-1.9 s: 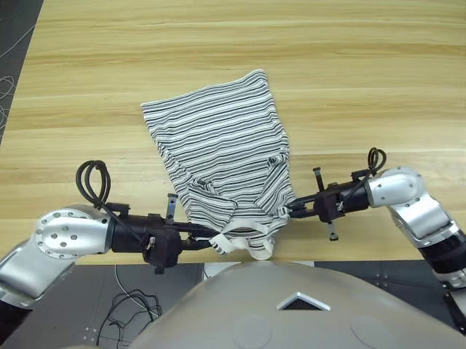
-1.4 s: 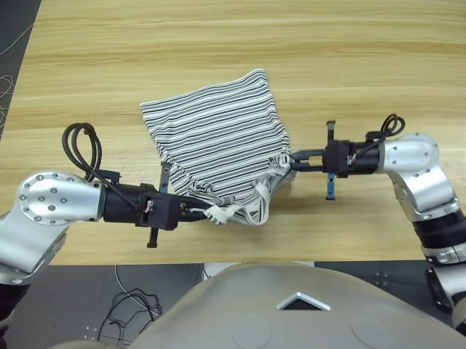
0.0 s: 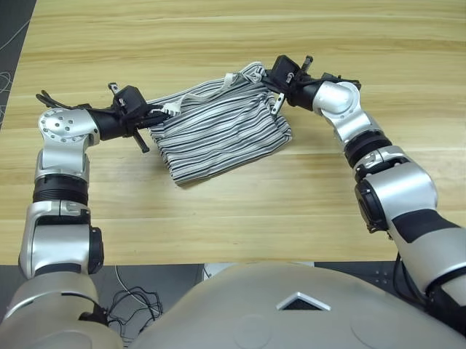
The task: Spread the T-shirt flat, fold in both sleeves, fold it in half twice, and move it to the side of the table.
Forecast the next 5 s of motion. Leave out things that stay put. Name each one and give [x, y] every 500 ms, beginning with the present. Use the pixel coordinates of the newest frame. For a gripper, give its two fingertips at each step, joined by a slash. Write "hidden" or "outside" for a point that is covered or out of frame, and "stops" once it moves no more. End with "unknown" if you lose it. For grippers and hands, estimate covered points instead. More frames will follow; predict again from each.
black and white striped T-shirt: [220, 125] [219, 125] [219, 125] [220, 129] [228, 147] [232, 156] [232, 156] [232, 156] [233, 160] stops
left gripper: [171, 108]/[170, 114] [158, 77]/[167, 91] [174, 84]/[185, 104] [194, 138]/[195, 154] [195, 119]/[192, 128] [175, 53]/[172, 66] [194, 111]/[193, 127] [193, 146]/[191, 162] [204, 138]/[200, 148] [209, 114]/[204, 120] [186, 151]/[184, 170]
right gripper: [260, 72]/[258, 77] [264, 58]/[258, 71] [264, 56]/[257, 71] [269, 101]/[266, 115] [264, 174]/[264, 188] [253, 151]/[252, 167] [275, 126]/[272, 141] [294, 128]/[292, 141] [288, 165]/[287, 179] [280, 193]/[280, 207] [296, 184]/[299, 203]

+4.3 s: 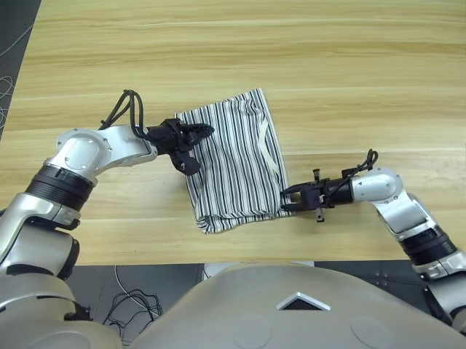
black and white striped T-shirt: [234, 162] [232, 163] [232, 163] [232, 163] [232, 163] [232, 163] [232, 163] [235, 174] [237, 183] [234, 166] [232, 162]
left gripper: [214, 129]/[208, 135] [198, 116]/[194, 126] [169, 202]/[168, 235] [187, 202]/[185, 234] [205, 201]/[203, 233] [211, 207]/[207, 230] [211, 216]/[208, 226] [220, 229]/[217, 235] [216, 230]/[213, 237] [204, 179]/[204, 188] [181, 149]/[185, 162]
right gripper: [280, 193]/[280, 207] [285, 190]/[287, 206] [313, 176]/[318, 198] [293, 184]/[300, 206] [273, 192]/[282, 213] [268, 201]/[277, 214] [268, 206]/[275, 213] [282, 209]/[287, 216] [286, 193]/[289, 202] [270, 136]/[270, 148] [271, 117]/[269, 130]

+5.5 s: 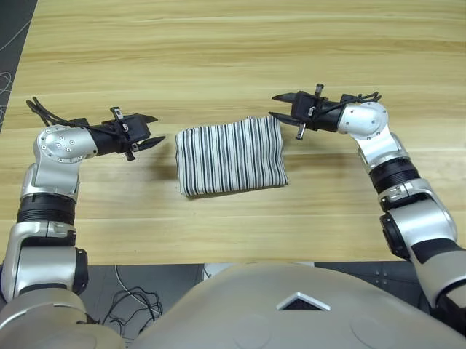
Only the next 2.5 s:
black and white striped T-shirt: [231, 157] [239, 148] [258, 124] hidden hidden [460, 131]
left gripper: [158, 119]/[166, 137] [148, 99]/[158, 117] [164, 86]/[177, 101] [177, 42]/[196, 53] [192, 63]/[210, 68] [205, 92]/[221, 94]
right gripper: [272, 98]/[268, 112] [236, 107]/[235, 123] [289, 85]/[292, 94] [414, 14]/[433, 16] [374, 57]/[380, 59] [309, 113]/[298, 119]

